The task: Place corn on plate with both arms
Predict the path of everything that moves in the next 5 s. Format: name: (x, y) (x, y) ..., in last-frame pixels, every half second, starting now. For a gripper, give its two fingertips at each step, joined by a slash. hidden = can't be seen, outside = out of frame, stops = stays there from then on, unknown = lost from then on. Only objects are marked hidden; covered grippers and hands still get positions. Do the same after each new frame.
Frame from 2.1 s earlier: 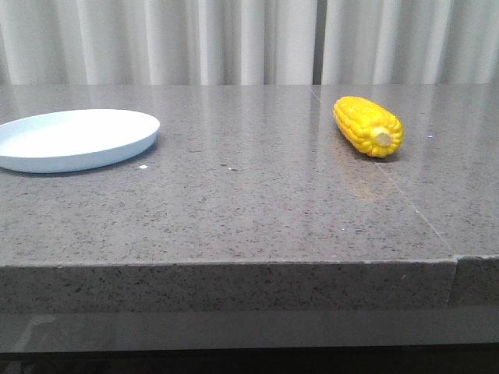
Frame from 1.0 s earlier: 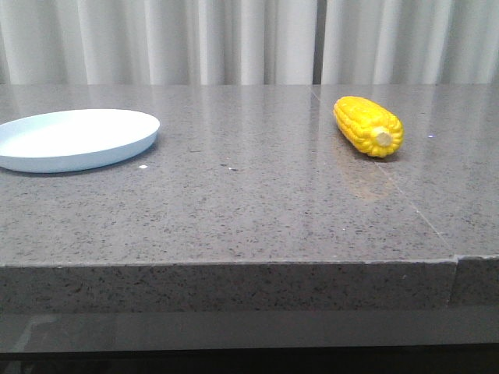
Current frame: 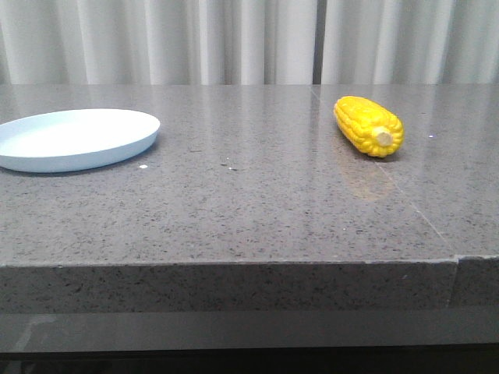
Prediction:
light blue plate: (73, 140) (73, 140) (73, 140) (73, 140) (73, 140) (74, 142) (75, 143) (111, 122) (182, 91) (208, 145) (208, 145)
robot's left gripper: outside outside outside outside outside outside/(17, 137) outside (8, 104)/(9, 103) (120, 65)/(121, 65) (125, 103)/(151, 96) (53, 24)/(65, 23)

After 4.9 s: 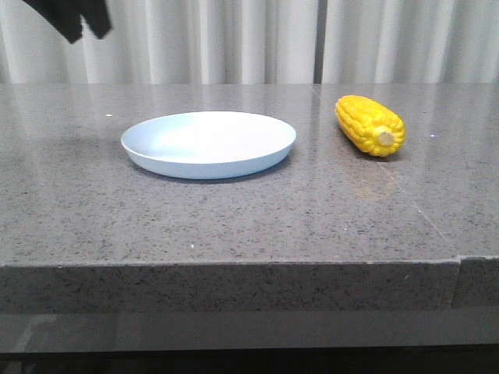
yellow corn cob: (369, 126) (369, 126) (369, 126) (369, 126) (369, 126) (369, 126) (369, 126) (369, 126) (368, 117) (342, 88) (240, 120)
robot's left gripper: (74, 23)/(94, 21) outside outside outside outside outside stops
robot's right gripper: outside outside outside outside outside outside outside (358, 66)/(410, 82) (346, 115)/(378, 124) (318, 46)/(351, 62) (198, 90)/(233, 111)

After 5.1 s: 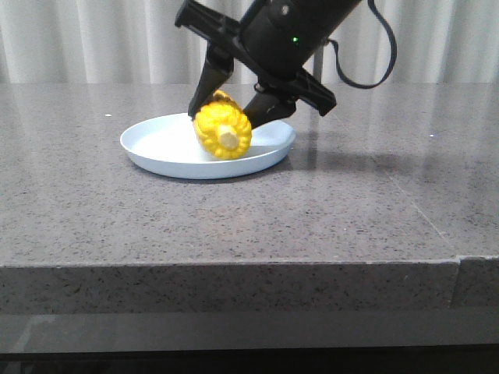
yellow corn cob: (221, 125) (221, 131) (215, 132) (207, 132) stops
robot's right gripper: (199, 103)/(234, 123) (194, 106)/(241, 132) (284, 4)/(318, 28) outside outside outside outside outside outside outside outside

